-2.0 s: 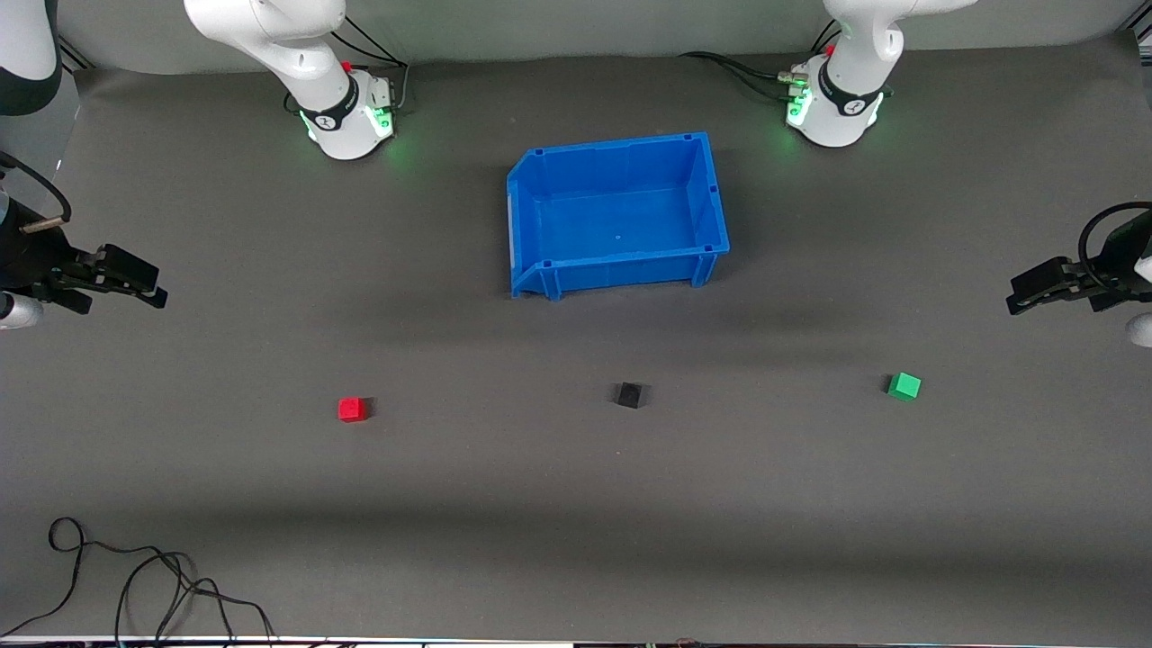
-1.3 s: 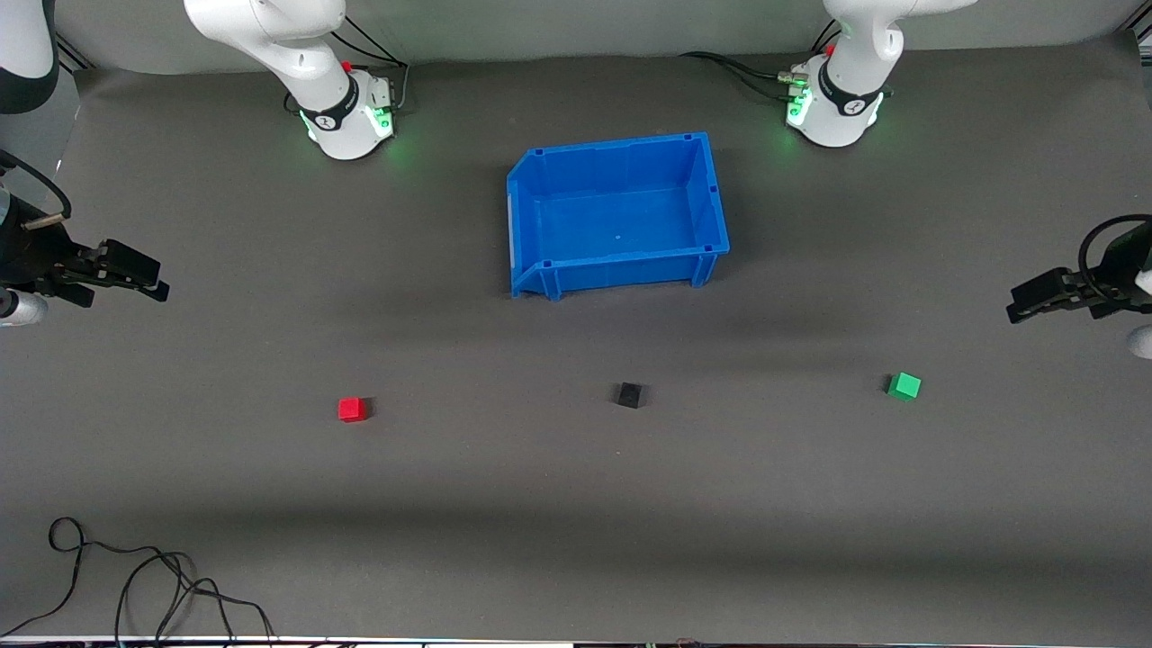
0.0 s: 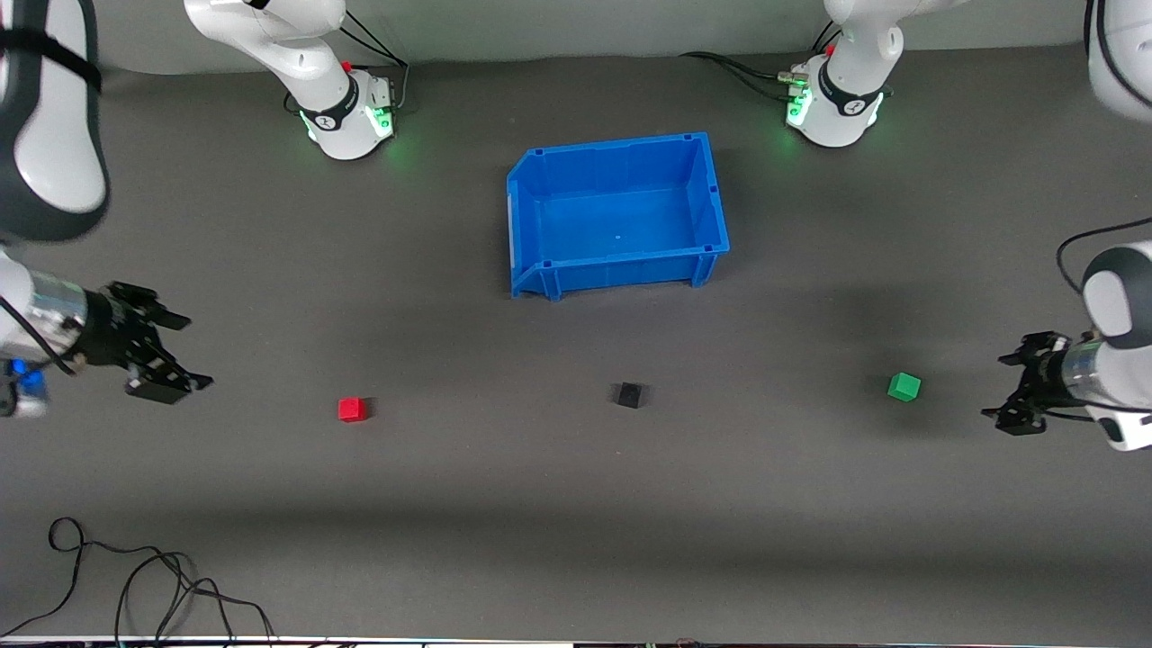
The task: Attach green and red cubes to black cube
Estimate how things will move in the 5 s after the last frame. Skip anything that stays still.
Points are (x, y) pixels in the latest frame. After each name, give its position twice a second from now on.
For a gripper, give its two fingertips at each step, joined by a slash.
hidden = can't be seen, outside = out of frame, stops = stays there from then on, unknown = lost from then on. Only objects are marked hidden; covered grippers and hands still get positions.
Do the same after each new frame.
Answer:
red cube: (353, 409) (353, 409) (353, 409) (353, 409) (353, 410) (354, 416) (354, 421) (353, 421) (366, 422) (428, 420) (521, 405)
green cube: (904, 385) (904, 385) (904, 385) (904, 385) (904, 385) (904, 385) (904, 384) (902, 385) (889, 402) (840, 422) (761, 421)
robot's left gripper: (987, 412)/(1003, 364) (941, 426)/(951, 387) (917, 427)/(927, 389) (908, 418)/(918, 382) (910, 410)/(922, 375) (912, 405)/(924, 369) (908, 405)/(918, 369) (904, 395)/(909, 377) (892, 417)/(895, 398) (845, 438)/(843, 417) (761, 430)/(758, 410)
robot's right gripper: (187, 327)/(207, 382) (253, 370)/(264, 424) (301, 389)/(304, 440) (340, 394)/(342, 442) (348, 398)/(350, 443) (352, 411)/(353, 433) (351, 415)/(351, 434) (350, 415)/(351, 435) (352, 414)/(353, 434) (427, 415)/(429, 436) (521, 398)/(522, 419)

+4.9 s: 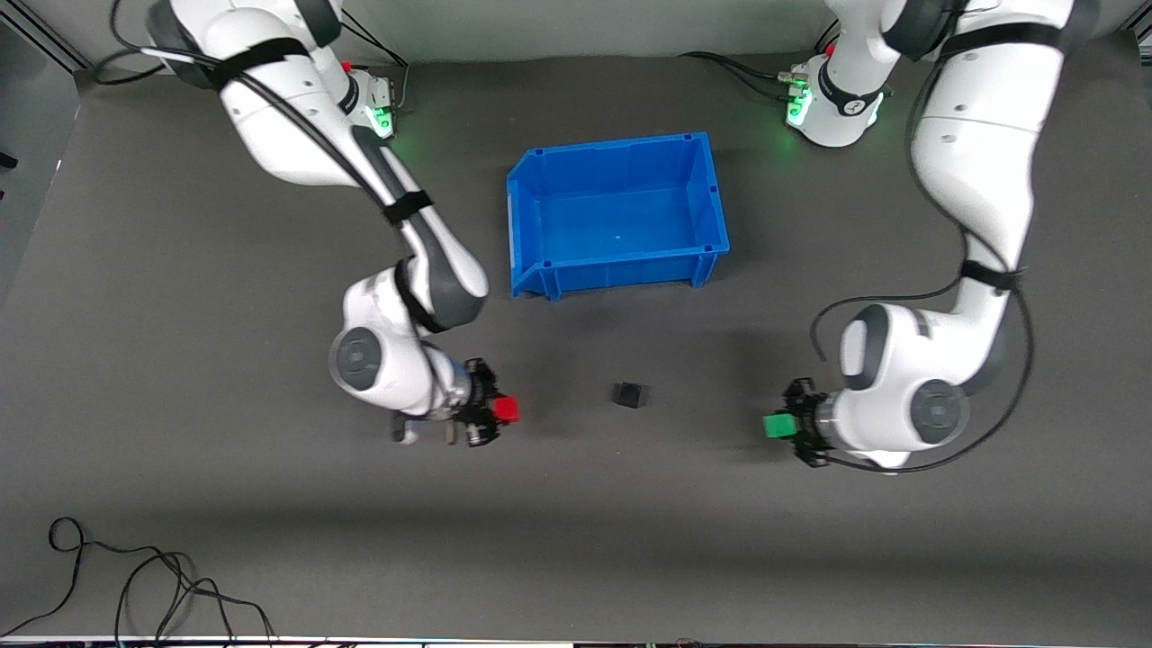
red cube: (506, 409) (567, 392) (596, 383) (607, 387) (608, 391) stops
green cube: (779, 425) (705, 410) (660, 410) (655, 407) stops
robot's left gripper: (785, 434)/(781, 414) (708, 419)/(705, 399) (664, 421)/(663, 402) (658, 417)/(658, 398) (655, 414)/(655, 396) (654, 416)/(654, 391) (678, 430)/(680, 382) (802, 445)/(811, 390) (943, 411)/(982, 368) (1034, 317)/(1097, 291) (1025, 301)/(1099, 287)
robot's right gripper: (501, 402)/(502, 423) (566, 386)/(565, 406) (592, 376)/(591, 396) (604, 380)/(601, 400) (606, 384)/(604, 404) (607, 386)/(604, 406) (605, 383)/(600, 418) (591, 388)/(588, 438) (445, 373)/(467, 426) (308, 326)/(356, 361) (201, 300)/(262, 314)

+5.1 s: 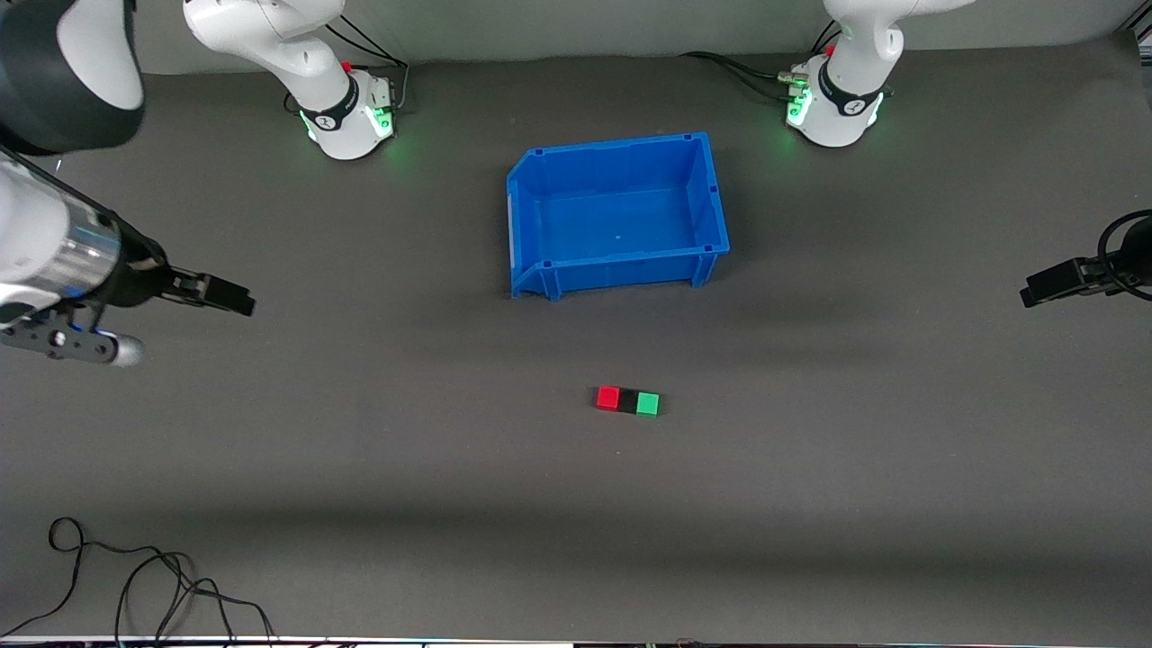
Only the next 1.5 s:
robot's left gripper: (1026, 300)/(1101, 289) (1028, 300)/(1106, 294) (1006, 315)/(1086, 313) (1009, 323)/(1088, 320)
robot's right gripper: (186, 297)/(248, 307) (123, 298)/(189, 299) (82, 294)/(150, 294) (87, 293)/(154, 292)

